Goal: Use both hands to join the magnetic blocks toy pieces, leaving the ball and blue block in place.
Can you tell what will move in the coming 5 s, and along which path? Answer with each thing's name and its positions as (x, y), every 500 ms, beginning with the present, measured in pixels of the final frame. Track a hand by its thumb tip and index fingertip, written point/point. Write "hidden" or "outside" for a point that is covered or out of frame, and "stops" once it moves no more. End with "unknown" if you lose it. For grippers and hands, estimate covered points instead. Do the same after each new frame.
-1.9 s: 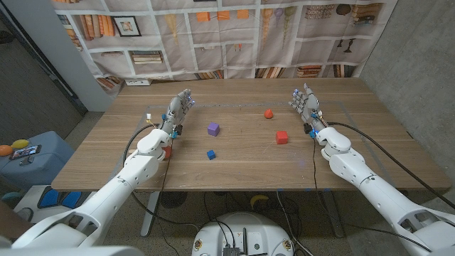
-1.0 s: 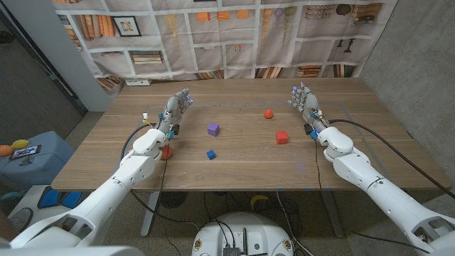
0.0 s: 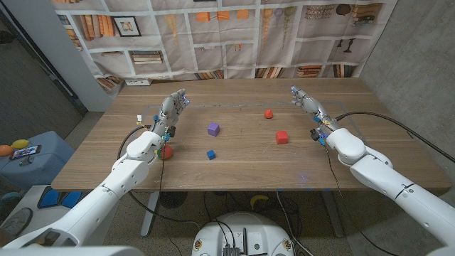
left robot hand: (188, 102)/(184, 90) (187, 103)/(183, 90) (185, 104)/(181, 91) (185, 105)/(181, 92) (184, 105)/(181, 92) (184, 106)/(180, 94) (183, 106)/(180, 94) (184, 107)/(180, 95) (184, 108)/(180, 96) (184, 109)/(180, 98) (185, 111)/(181, 99)
right robot hand: (292, 102)/(292, 88) (292, 99)/(290, 91) (286, 106)/(288, 96) (285, 118)/(287, 102) (286, 124)/(285, 106) (284, 131)/(282, 110) (282, 136)/(281, 115) (282, 140)/(281, 119) (284, 142)/(281, 123) (284, 143)/(280, 127) (284, 142)/(280, 129)

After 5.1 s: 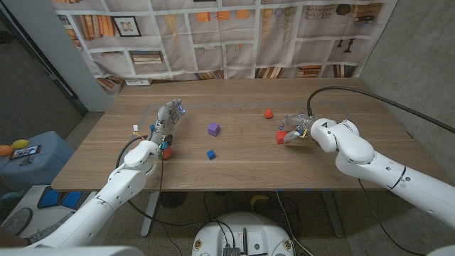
red cube block: (282, 137) (282, 137) (281, 137) (281, 135) (281, 133) (282, 131) (282, 128) (282, 125) stops
left robot hand: (185, 112)/(181, 100) (184, 112)/(181, 100) (185, 110)/(181, 100) (186, 109)/(184, 99) (186, 108)/(187, 98) (186, 107)/(190, 97) (185, 105)/(191, 96) (192, 103)/(193, 97) (193, 108)/(195, 100) (192, 112)/(196, 100) (192, 114)/(198, 101)
right robot hand: (284, 142)/(280, 129) (284, 142)/(281, 129) (283, 140)/(280, 129) (283, 138)/(281, 127) (283, 136)/(282, 125) (284, 133)/(283, 123) (284, 131)/(284, 120) (284, 128)/(286, 118) stops

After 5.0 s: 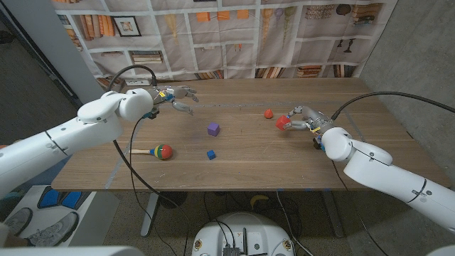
left robot hand: (192, 114)/(198, 101) (196, 118)/(203, 105) (200, 122)/(207, 108) (202, 125)/(210, 111) (205, 128)/(213, 114) (209, 131)/(215, 117) (212, 134)/(217, 119) (212, 134)/(218, 121) (212, 136)/(218, 124) stops

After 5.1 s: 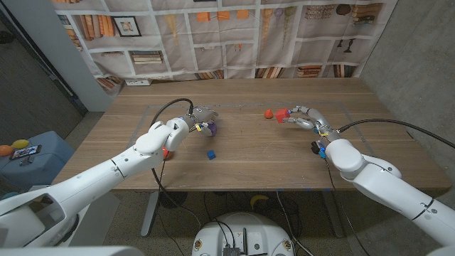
red cube block: (282, 115) (281, 114) (280, 113) (280, 111) (279, 107) (277, 105) (276, 100) (275, 96) (274, 94) (272, 94) (270, 96)
purple cube block: (211, 129) (209, 126) (208, 122) (211, 117) (216, 112) (221, 108) (226, 103) (231, 98) (236, 95) (240, 94) (243, 96)
left robot hand: (211, 135)/(215, 124) (210, 131)/(213, 120) (209, 127)/(210, 117) (213, 122)/(213, 110) (218, 116)/(215, 105) (223, 112)/(218, 101) (229, 107)/(222, 97) (234, 102)/(227, 93) (238, 97)/(231, 89) (242, 96)/(235, 90) (245, 97)/(237, 92)
right robot hand: (284, 119)/(289, 111) (283, 118)/(288, 110) (282, 117)/(287, 109) (281, 115)/(287, 107) (279, 112)/(286, 104) (278, 110)/(283, 101) (277, 106)/(282, 98) (276, 102)/(282, 95) (275, 99)/(281, 92) (274, 100)/(279, 92) (272, 101)/(277, 95)

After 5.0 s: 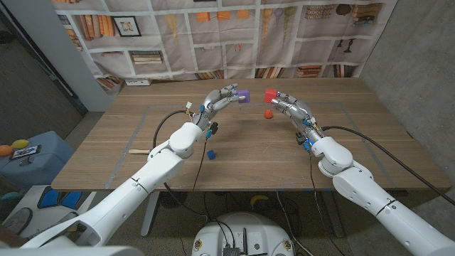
purple cube block: (243, 96) (246, 97) (247, 98) (249, 99) (250, 99) stops
left robot hand: (245, 97)/(237, 92) (247, 98)/(240, 93) (249, 99)/(242, 94) (250, 100)/(243, 94) (251, 100)/(245, 95) (252, 100)/(245, 94) (253, 100)/(246, 94) stops

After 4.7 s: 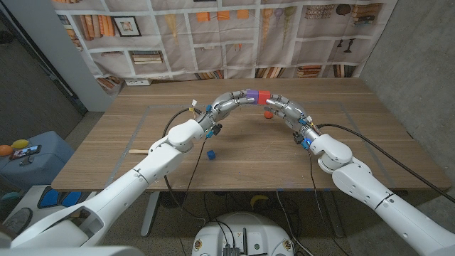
red cube block: (264, 97) (264, 98) (267, 98) (270, 98) (274, 100) (277, 102) (280, 105) (281, 107) (283, 109) (282, 112) (281, 115)
purple cube block: (252, 97) (253, 97) (255, 98) (258, 99) (262, 101) (266, 105) (269, 109) (272, 112) (275, 115) (275, 118) (276, 122)
left robot hand: (254, 99)/(247, 92) (252, 98)/(248, 91) (245, 97)/(244, 90) (237, 96)/(237, 88) (227, 93)/(226, 87) (218, 93)/(217, 87) (209, 97)/(212, 89) (205, 100)/(207, 89) (202, 103)/(202, 89) (200, 104)/(200, 90) (199, 105)/(198, 91)
right robot hand: (267, 101)/(272, 96) (267, 102)/(272, 97) (269, 102)/(274, 97) (272, 102)/(277, 96) (277, 103)/(281, 97) (280, 105)/(284, 98) (283, 108)/(285, 100) (284, 110)/(287, 101) (285, 112)/(288, 103) (284, 114)/(287, 105) (282, 117)/(285, 107)

